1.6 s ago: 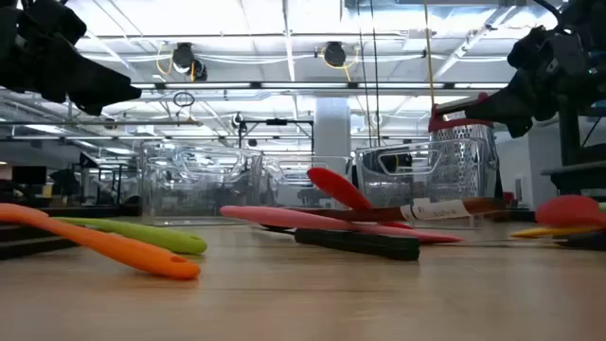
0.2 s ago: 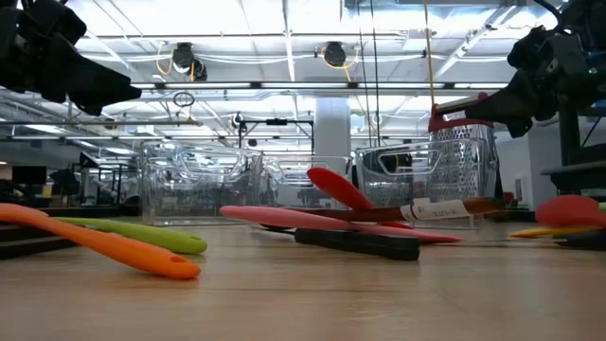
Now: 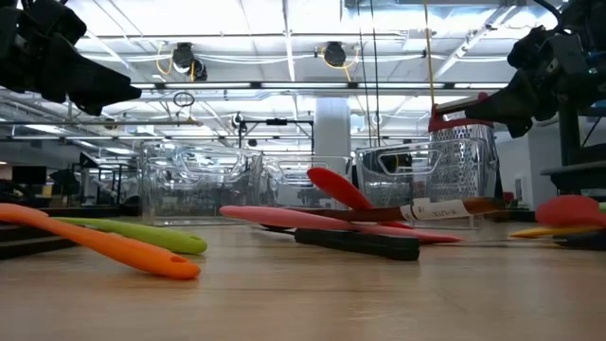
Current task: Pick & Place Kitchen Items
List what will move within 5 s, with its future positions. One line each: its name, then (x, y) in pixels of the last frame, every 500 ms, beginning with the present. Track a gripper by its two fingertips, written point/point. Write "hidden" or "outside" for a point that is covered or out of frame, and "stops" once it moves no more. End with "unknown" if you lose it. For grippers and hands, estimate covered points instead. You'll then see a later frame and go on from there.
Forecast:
robot's left gripper: (141, 93)/(130, 83) (141, 93)/(130, 83) (141, 93)/(130, 83) (144, 92)/(135, 83) (147, 78)/(144, 52) (152, 46)/(151, 12) (53, 12)/outside outside outside (80, 83)/outside (139, 102)/outside

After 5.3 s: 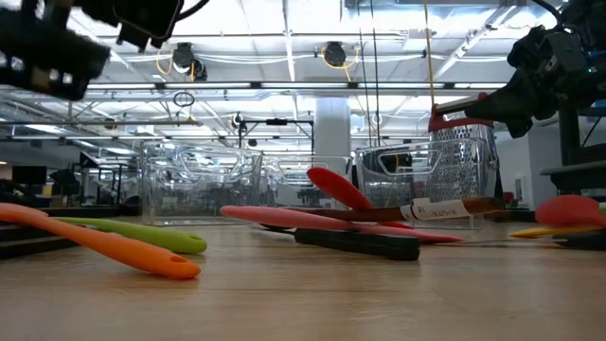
robot's left gripper: (106, 45)/outside (187, 12)/outside (63, 25)/(208, 5) (72, 220)/(211, 201) (32, 203)/(172, 195) (13, 204)/(156, 201) (5, 256)/(153, 250) (0, 273)/(154, 266) (2, 279)/(157, 269) (30, 279)/(172, 266) (18, 278)/(142, 268)

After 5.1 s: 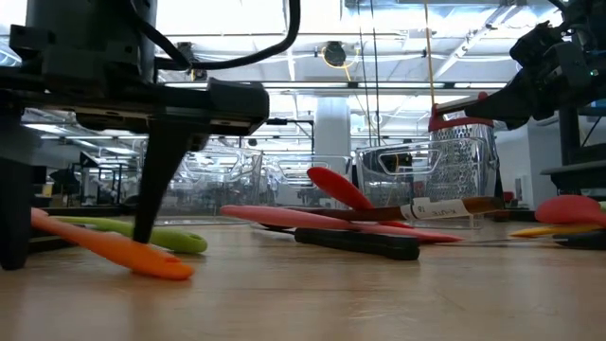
orange silicone spatula: (93, 242) (72, 245) (75, 242) (128, 179) (180, 33) hidden hidden hidden hidden (428, 30) (423, 46)
robot's left gripper: (23, 277)/(133, 268) (62, 272)/(93, 270) (70, 267)/(81, 266) (120, 197)/(130, 197) (220, 11)/(228, 10) outside outside outside outside outside (396, 75)/(396, 74)

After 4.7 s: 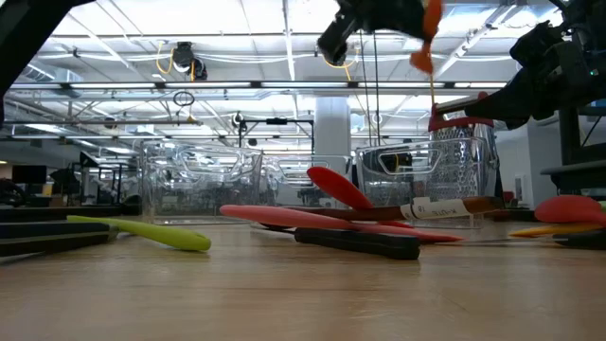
orange silicone spatula: (428, 30) (420, 57) (413, 84) (405, 111) (413, 141) (416, 153) (402, 141) (347, 129) (299, 149) hidden hidden
robot's left gripper: (428, 35)/(428, 35) (387, 84)/(387, 83) (399, 113)/(399, 113) (407, 112)/(407, 112) (414, 139)/(414, 139) (418, 160)/(419, 159) (411, 148)/(413, 146) (315, 124)/(315, 124) (295, 166)/(296, 166) (295, 183)/(299, 182) (293, 168)/(306, 162)

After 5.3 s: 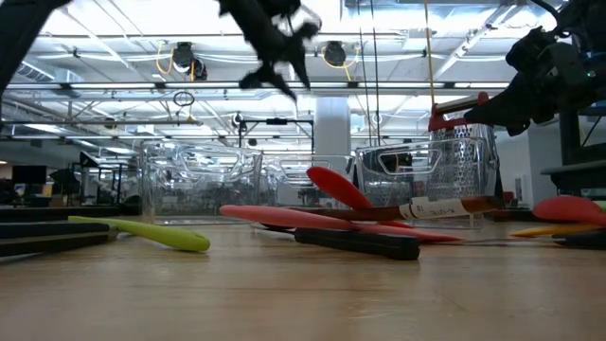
red silicone spatula: (359, 201) (359, 201) (359, 201) (359, 201) (359, 201) (359, 201) (359, 201) (359, 201) (356, 200) (345, 205) (347, 200)
wooden-handled knife with white label: (401, 211) (401, 211) (401, 211) (401, 211) (401, 211) (401, 211) (401, 211) (401, 211) (398, 211) (345, 216) (331, 207)
black-handled knife: (339, 241) (339, 241) (339, 241) (339, 241) (339, 241) (339, 241) (339, 241) (339, 241) (339, 241) (327, 238) (326, 238)
robot's left gripper: (299, 99)/(311, 89) (320, 22)/(334, 2) (366, 29)/(389, 2) (383, 133)/(412, 112) (367, 164)/(397, 145) (364, 181)/(394, 165) (357, 188)/(400, 168) (350, 216)/(396, 200) (358, 234)/(393, 224) (372, 230)/(382, 227) (381, 216)/(388, 214)

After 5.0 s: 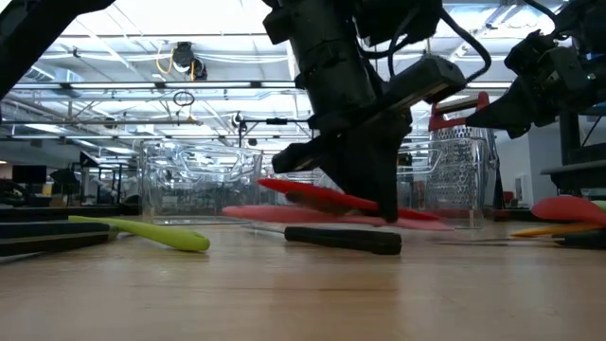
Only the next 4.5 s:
red silicone spatula: (347, 200) (363, 194) (356, 95) (331, 13) (342, 15) hidden hidden (359, 20) (304, 92) (301, 157)
pink silicone spatula: (337, 218) (353, 225) stops
wooden-handled knife with white label: (331, 207) (343, 208) stops
robot's left gripper: (381, 216)/(388, 214) (388, 210)/(395, 208) (386, 116)/(392, 111) (339, 33)/(343, 29) (360, 16)/(364, 12) outside outside (358, 29)/(358, 28) (310, 107)/(310, 107) (309, 172)/(310, 172)

